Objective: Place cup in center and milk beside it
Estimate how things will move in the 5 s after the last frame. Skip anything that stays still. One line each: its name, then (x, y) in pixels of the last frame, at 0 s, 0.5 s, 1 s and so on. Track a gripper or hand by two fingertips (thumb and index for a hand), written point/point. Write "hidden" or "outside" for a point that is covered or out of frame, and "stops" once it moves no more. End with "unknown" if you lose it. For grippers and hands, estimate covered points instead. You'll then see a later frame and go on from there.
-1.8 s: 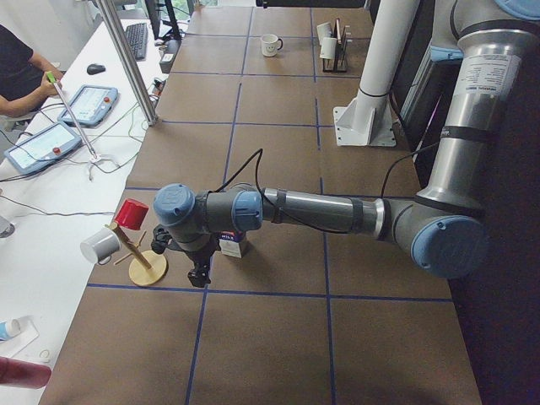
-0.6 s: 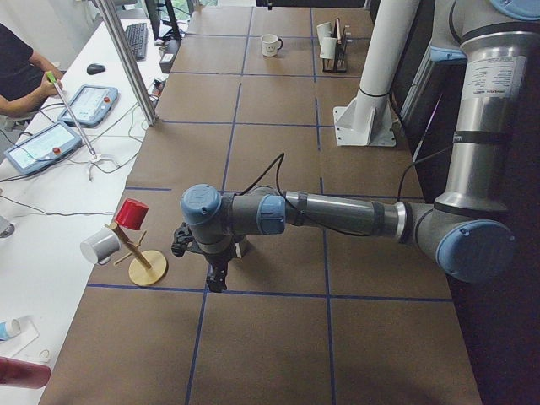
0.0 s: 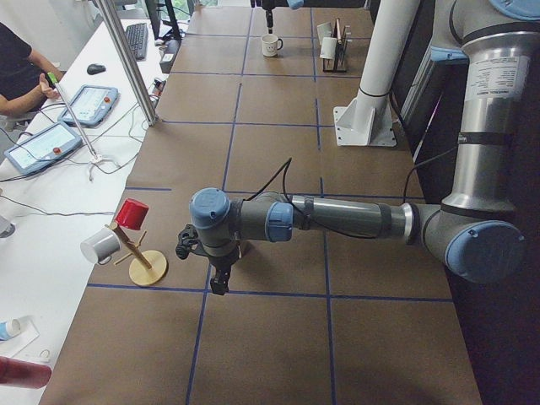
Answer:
white mug with dark handle: (271, 46) (271, 46) (271, 46) (271, 46) (271, 46) (272, 49) (262, 71) (254, 93) (253, 103) (252, 114) (251, 118)
human hand on the left: (42, 76)/(57, 89) outside outside outside outside outside outside (8, 58)/(19, 60) (29, 67)/(40, 71) (49, 76)/(60, 82) (56, 80)/(67, 85)
robot's left gripper: (225, 290)/(235, 261) (226, 291)/(235, 261) (228, 292)/(236, 263) (228, 293)/(237, 263) (228, 292)/(236, 263) (227, 290)/(236, 261) (224, 288)/(234, 259) (222, 287)/(232, 258) (222, 285)/(232, 256) (218, 244)/(225, 215) (220, 219)/(226, 195)
robot's right gripper: (273, 35)/(271, 29) (273, 43)/(273, 37) (271, 40)/(271, 34) (270, 40)/(271, 34) (271, 42)/(271, 37) (272, 44)/(272, 44) (265, 60)/(265, 60) (252, 93)/(253, 93) (252, 108)/(253, 108) (250, 101)/(253, 98) (245, 62)/(249, 59)

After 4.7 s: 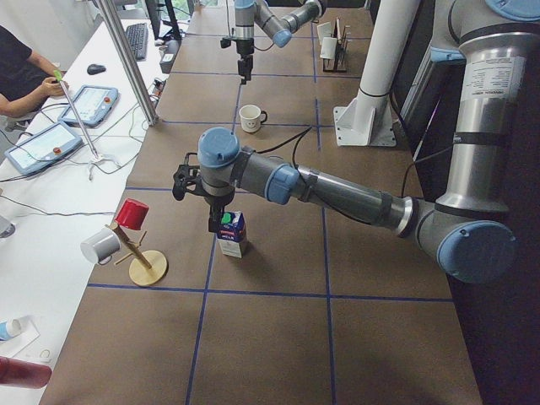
blue and white milk carton: (232, 235) (232, 235) (232, 235) (232, 235) (231, 230) (230, 214) (226, 157) (232, 137) (237, 124) (241, 124) (245, 122)
robot's left gripper: (216, 227)/(221, 199) (222, 223)/(229, 199) (221, 235)/(229, 211) (226, 234)/(234, 212) (229, 231)/(236, 213) (227, 214)/(230, 205) (225, 155)/(226, 146) (229, 126)/(229, 119) (238, 119)/(237, 112) (242, 119)/(240, 113) (245, 118)/(244, 112)
robot's right gripper: (245, 86)/(250, 82) (246, 60)/(250, 57) (249, 61)/(252, 57) (250, 63)/(253, 59) (251, 65)/(254, 61) (253, 67)/(256, 63) (258, 62)/(261, 59) stops

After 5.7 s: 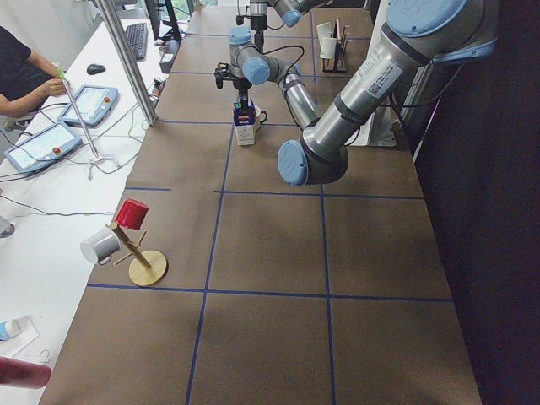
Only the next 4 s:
robot's left gripper: (245, 116)/(244, 102) (242, 103)/(242, 87) (226, 117)/(229, 99) (208, 162)/(218, 141) (183, 241)/(200, 215) (184, 281)/(199, 249) (197, 290)/(208, 258) (203, 304)/(217, 274) (203, 307)/(218, 278)
robot's right gripper: (260, 61)/(262, 58) (260, 60)/(262, 57) (256, 42)/(259, 40) (250, 22)/(253, 20) (250, 15)/(251, 12) (256, 10)/(255, 6) (263, 12)/(261, 7) (267, 11)/(265, 6) (268, 12)/(265, 6)

